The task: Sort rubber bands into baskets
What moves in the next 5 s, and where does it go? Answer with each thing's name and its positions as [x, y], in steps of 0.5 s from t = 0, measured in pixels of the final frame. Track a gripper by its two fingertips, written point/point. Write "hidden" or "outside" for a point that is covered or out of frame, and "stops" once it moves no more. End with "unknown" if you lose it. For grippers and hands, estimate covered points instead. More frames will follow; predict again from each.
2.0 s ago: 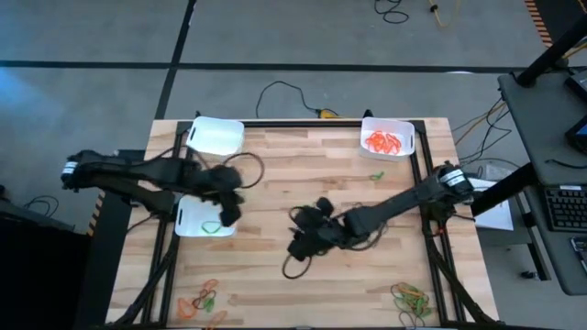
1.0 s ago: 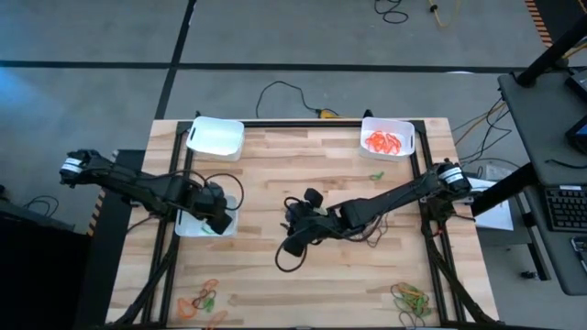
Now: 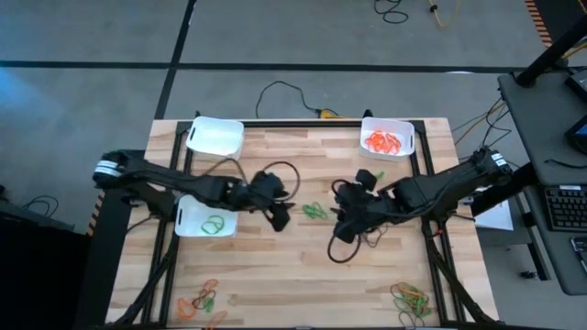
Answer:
green rubber band: [312, 211] [312, 211] [312, 211] [312, 211] [307, 214] [282, 225] hidden hidden hidden hidden hidden
green rubber band: [315, 212] [315, 212] [315, 212] [315, 212] [311, 215] [285, 227] [276, 228] hidden hidden hidden hidden
robot's left gripper: [290, 195]/[295, 204] [306, 205]/[310, 211] [306, 205]/[308, 211] [307, 209]/[308, 213] [312, 218]/[312, 218] [275, 223]/[275, 223] [268, 226]/[268, 226] [274, 226]/[274, 227] [273, 223]/[275, 229] [278, 221]/[279, 228] [286, 228]/[286, 233]
robot's right gripper: [333, 209]/[337, 198] [344, 218]/[349, 207] [346, 222]/[352, 212] [345, 221]/[351, 211] [345, 218]/[351, 208] [342, 189]/[350, 179] [312, 191]/[319, 182] [304, 201]/[310, 191] [303, 203]/[310, 194] [298, 212]/[304, 204] [297, 219]/[304, 210]

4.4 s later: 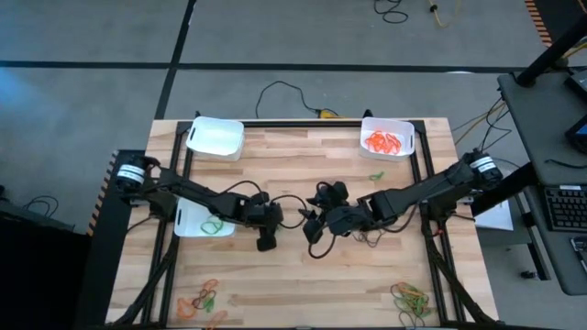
robot's left gripper: [277, 221]/[278, 228] [286, 227]/[287, 234] [286, 228]/[286, 229] [272, 210]/[272, 210] [220, 203]/[220, 203] [214, 218]/[215, 219] [212, 213]/[216, 221] [247, 197]/[251, 207] [262, 211]/[267, 221] [263, 216]/[268, 224] [262, 215]/[265, 220]
robot's right gripper: [300, 210]/[306, 202] [297, 218]/[303, 209] [299, 220]/[305, 212] [301, 221]/[306, 212] [300, 219]/[305, 210] [299, 222]/[306, 215] [298, 222]/[305, 215] [302, 219]/[307, 209] [320, 218]/[326, 208] stops

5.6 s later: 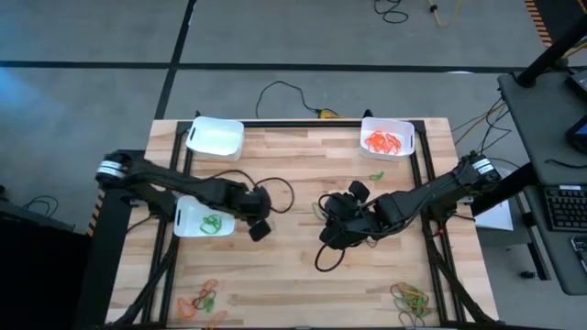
robot's left gripper: [260, 216]/[260, 216] [206, 215]/[206, 215] [206, 222]/[207, 223] [205, 202]/[217, 212] [270, 186]/[282, 197] [293, 193]/[299, 206] [315, 204]/[317, 220] [322, 206]/[325, 221] [313, 217]/[314, 224] [303, 215]/[303, 215] [258, 212]/[258, 212]
robot's right gripper: [324, 213]/[330, 203] [319, 202]/[326, 193] [319, 210]/[325, 201] [322, 212]/[328, 203] [324, 205]/[330, 196] [328, 205]/[334, 195] [339, 206]/[345, 196] [347, 217]/[353, 207] [347, 215]/[353, 206] [347, 215]/[353, 205] [346, 191]/[354, 181]

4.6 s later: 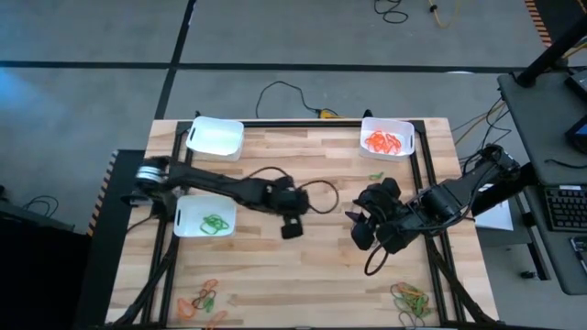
robot's left gripper: [298, 211]/[298, 211] [242, 215]/[242, 215] [236, 221]/[236, 221] [260, 214]/[262, 223] [262, 220]/[263, 232] [262, 224]/[263, 227] [259, 221]/[259, 221] [224, 227]/[224, 227] [218, 220]/[218, 220] [214, 213]/[218, 218] [208, 242]/[212, 253]
robot's right gripper: [347, 212]/[353, 202] [346, 184]/[355, 175] [344, 173]/[354, 165] [341, 181]/[350, 173] [340, 194]/[348, 186] [340, 195]/[348, 187] [341, 191]/[349, 182] [341, 178]/[350, 169] stops

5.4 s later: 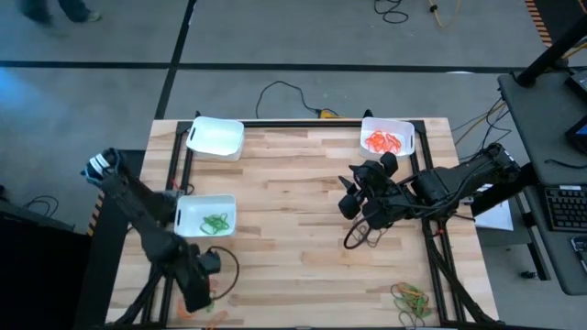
orange rubber band: [209, 289] hidden [209, 289] hidden hidden hidden [215, 291] [218, 291] [227, 289] [231, 287] [231, 287]
robot's left gripper: [201, 283]/[203, 294] [199, 294]/[200, 307] [195, 293]/[197, 305] [203, 293]/[203, 294] [228, 274]/[228, 274] [206, 286]/[206, 292] [203, 291]/[203, 300] [204, 297]/[204, 297] [233, 274]/[233, 274] [259, 226]/[259, 226] [230, 140]/[230, 140]
robot's right gripper: [340, 177]/[348, 168] [339, 180]/[348, 171] [339, 179]/[348, 171] [339, 174]/[348, 166] [339, 171]/[347, 163] [338, 177]/[346, 169] [337, 177]/[345, 169] [336, 177]/[345, 168] [336, 177]/[344, 168] [335, 175]/[343, 167] [343, 192]/[349, 181]

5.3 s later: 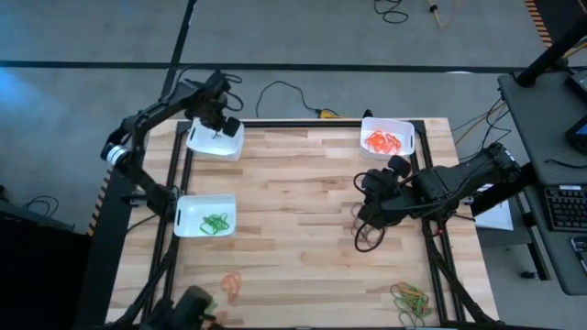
black rubber band: [361, 233] [361, 233] [361, 233] [361, 233] [360, 231] [357, 230] [354, 230] [326, 213] [302, 190] [296, 175] [297, 175]
robot's left gripper: [219, 130]/[219, 130] [216, 138]/[218, 139] [233, 140]/[239, 144] [296, 161]/[297, 170] [287, 172]/[288, 182] [287, 173]/[288, 182] [288, 169]/[289, 179] [284, 158]/[284, 170] [260, 149]/[260, 161] [274, 159]/[275, 169] [284, 164]/[288, 172]
robot's right gripper: [364, 190]/[370, 180] [363, 184]/[370, 175] [359, 173]/[368, 164] [360, 196]/[369, 189] [360, 214]/[368, 211] [347, 219]/[352, 217] [345, 220]/[346, 220] [321, 203]/[321, 203] [287, 169]/[287, 169] [300, 177]/[303, 175] [316, 166]/[325, 160]

